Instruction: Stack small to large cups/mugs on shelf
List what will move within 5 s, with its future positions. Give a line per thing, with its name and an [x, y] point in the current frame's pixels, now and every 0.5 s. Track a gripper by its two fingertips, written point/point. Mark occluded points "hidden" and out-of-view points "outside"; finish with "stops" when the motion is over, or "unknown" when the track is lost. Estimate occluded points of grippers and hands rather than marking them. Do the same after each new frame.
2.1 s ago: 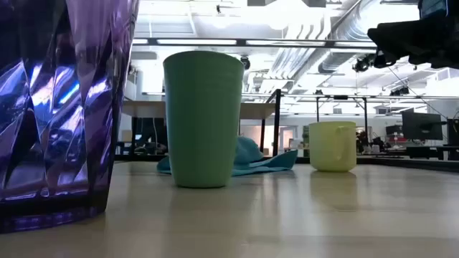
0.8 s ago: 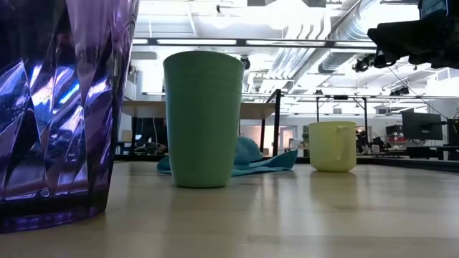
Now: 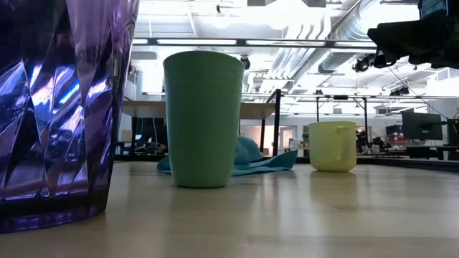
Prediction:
robot's left gripper: [116, 55]/[106, 48] [116, 48]/[106, 39] [109, 44]/[96, 29] [108, 46]/[95, 32] [106, 45]/[92, 30] [112, 52]/[100, 42] [111, 51]/[99, 40] [111, 52]/[99, 40] [109, 50]/[95, 37] stops
robot's right gripper: [376, 31]/[368, 35] [377, 18]/[369, 25] [369, 42]/[362, 47] [370, 29]/[363, 34] [370, 27]/[364, 32] [371, 23]/[364, 29] [374, 26]/[366, 32] [347, 12]/[340, 18] outside outside outside

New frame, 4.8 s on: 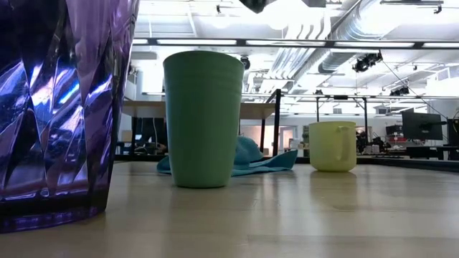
robot's left gripper: [108, 51]/[95, 38] [109, 52]/[95, 39] [111, 69]/[98, 57] stops
robot's right gripper: outside outside outside outside outside outside outside outside outside/[112, 5] outside/[112, 19] outside/[107, 19]

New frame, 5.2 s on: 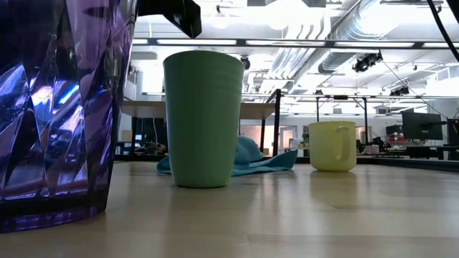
purple faceted translucent cup: [60, 106] [58, 102] [56, 99] [52, 76] [56, 44] [74, 28] [94, 20] [118, 13] [149, 7] [179, 1] [208, 2]
robot's right gripper: outside/[105, 14] [98, 0]/[98, 2] [97, 1]/[97, 1] outside outside outside outside outside outside outside outside

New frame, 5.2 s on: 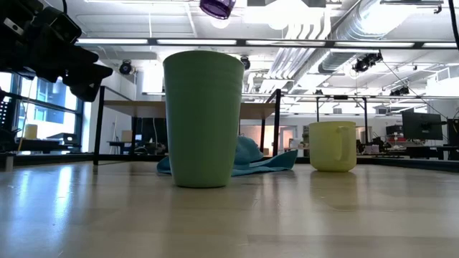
purple faceted translucent cup: [221, 2] [237, 9] [245, 19] [251, 31] [255, 40] [253, 52] [250, 62] [247, 69] [245, 73] stops
robot's right gripper: outside outside [258, 1]/[258, 1] [259, 19]/[259, 19] [268, 29]/[268, 29] [261, 42]/[261, 42] [253, 52]/[253, 52] [254, 60]/[254, 60] [251, 64]/[251, 64] stops

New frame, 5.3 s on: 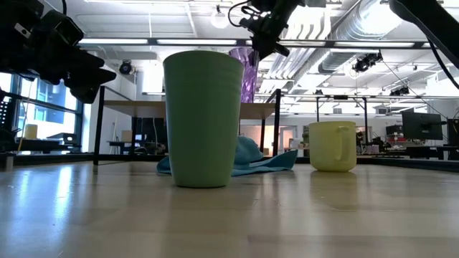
robot's right gripper: [250, 66]/[250, 66] [248, 65]/[248, 65] [248, 65]/[248, 65] [248, 66]/[251, 68] [246, 64]/[249, 67] [243, 62]/[249, 67] [243, 55]/[249, 60] [248, 41]/[253, 47] [259, 14]/[265, 22] outside/[288, 4] outside/[305, 4]

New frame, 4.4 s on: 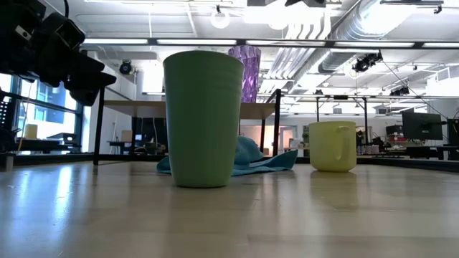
robot's left gripper: [114, 80]/[104, 69] [114, 80]/[104, 69] [105, 71]/[91, 56] [108, 60]/[94, 44] [114, 17]/[96, 1] [135, 10]/outside [173, 40]/[164, 25] [199, 47]/[192, 32] [207, 54]/[202, 44] [217, 66]/[213, 58] [217, 74]/[212, 66]
robot's right gripper: outside/[284, 7] outside [322, 29]/[324, 38] [328, 48]/[330, 58] [308, 36]/[309, 46] [306, 35]/[306, 44] [306, 34]/[305, 43] [305, 34]/[304, 42] [302, 32]/[301, 40] stops

